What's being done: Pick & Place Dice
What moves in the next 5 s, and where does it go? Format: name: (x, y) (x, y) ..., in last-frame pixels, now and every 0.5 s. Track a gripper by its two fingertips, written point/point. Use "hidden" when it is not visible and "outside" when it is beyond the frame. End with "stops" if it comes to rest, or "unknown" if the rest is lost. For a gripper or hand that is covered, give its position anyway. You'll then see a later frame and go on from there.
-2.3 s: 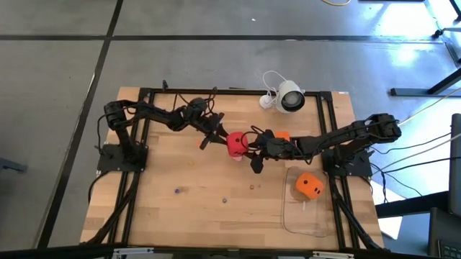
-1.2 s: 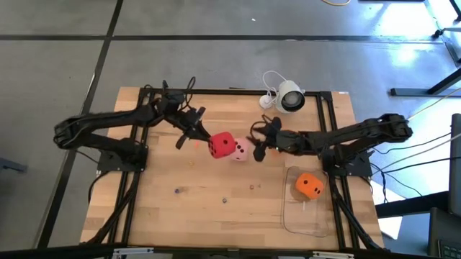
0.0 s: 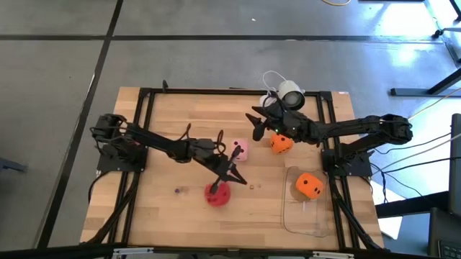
large red die: (217, 194) (185, 184) (186, 178) (190, 183) (189, 181) (189, 181) (190, 182) (190, 184) (194, 185) (201, 182) (221, 166)
tiny dark blue die: (176, 191) (168, 190) stops
robot's left gripper: (247, 184)/(247, 184) (240, 171)/(240, 172) (217, 160)/(217, 167) (202, 168)/(203, 179) (190, 165)/(194, 173) (187, 156)/(192, 164) (189, 167)/(192, 173) (187, 176)/(190, 181) (188, 180)/(189, 182) (198, 177)/(198, 178) (215, 159)/(215, 160)
robot's right gripper: (246, 114)/(252, 107) (247, 116)/(252, 110) (247, 118)/(253, 111) (248, 119)/(253, 111) (248, 119)/(253, 111) (246, 121)/(251, 114) (246, 121)/(251, 114) (246, 121)/(251, 114) (246, 121)/(251, 114) (249, 114)/(254, 106) (260, 97)/(263, 87)

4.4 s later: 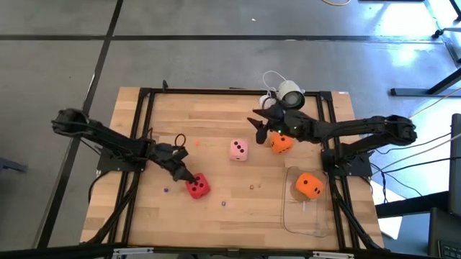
large red die: (197, 186) (217, 169) (243, 171) (272, 186) (295, 197) (304, 204) (305, 213) (305, 221) (304, 219) stops
robot's left gripper: (196, 177)/(196, 179) (211, 162)/(211, 164) (235, 164)/(235, 165) (263, 182)/(263, 184) (287, 192)/(286, 194) (295, 199)/(294, 201) (294, 201)/(293, 206) (293, 205)/(290, 215) (288, 212)/(284, 220) (263, 202)/(260, 210) (230, 183)/(230, 192)
robot's right gripper: (248, 117)/(253, 110) (259, 99)/(263, 90) (267, 88)/(269, 78) (266, 96)/(266, 86) (269, 104)/(265, 95) (269, 109)/(264, 100) (265, 114)/(261, 105) (264, 122)/(260, 112) (263, 133)/(259, 123) (252, 143)/(249, 132) (235, 157)/(234, 147)

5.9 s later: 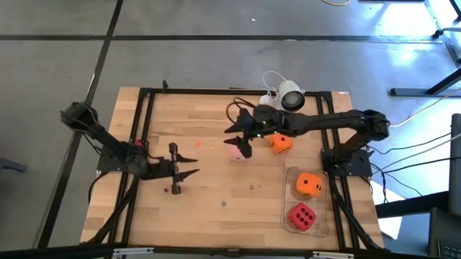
robot's left gripper: (198, 161)/(198, 169) (185, 148)/(186, 156) stops
robot's right gripper: (224, 141)/(225, 132) (205, 136)/(205, 127) (202, 138)/(203, 131) (206, 140)/(207, 132) (204, 144)/(205, 136) (206, 146)/(208, 138) (209, 147)/(210, 139) (209, 147)/(210, 140) (208, 144)/(209, 142) stops

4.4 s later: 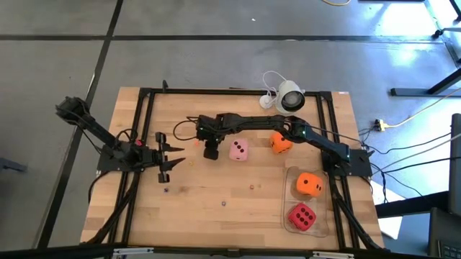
robot's right gripper: (207, 147)/(208, 145) (206, 146)/(206, 144) (208, 134)/(209, 132) (242, 133)/(243, 130) (276, 143)/(277, 140) (294, 171)/(294, 169) (298, 186)/(298, 184) (297, 184)/(297, 181) (296, 183)/(297, 180) (295, 182)/(296, 178) (301, 182)/(302, 175)

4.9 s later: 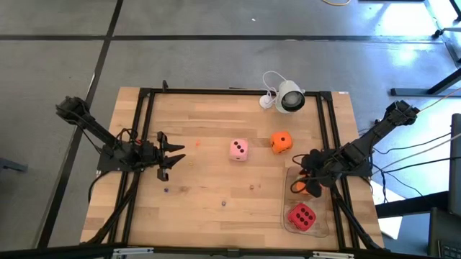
robot's left gripper: (185, 147)/(186, 155) (185, 148)/(186, 155) (185, 148)/(186, 155) (185, 148)/(186, 155) (185, 148)/(186, 155) (185, 147)/(186, 154) (181, 135)/(184, 142) (184, 139)/(186, 146) (189, 152)/(189, 160) stops
robot's right gripper: (299, 181)/(300, 175) (306, 185)/(307, 178) (303, 182)/(304, 175) (289, 186)/(289, 179) (279, 166)/(280, 158) (265, 164)/(267, 156) (250, 167)/(251, 159) (237, 182)/(236, 174) (248, 190)/(248, 183) (251, 186)/(250, 179) (251, 187)/(251, 180)

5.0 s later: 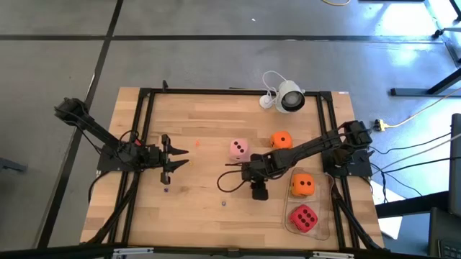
robot's right gripper: (251, 187)/(251, 180) (249, 192)/(248, 184) (251, 194)/(250, 187) (252, 195)/(251, 188) (252, 195)/(251, 187) (253, 194)/(252, 187) (254, 194)/(252, 187) (253, 190)/(252, 188) (248, 192)/(247, 190) (245, 188)/(245, 186) (259, 182)/(258, 179)

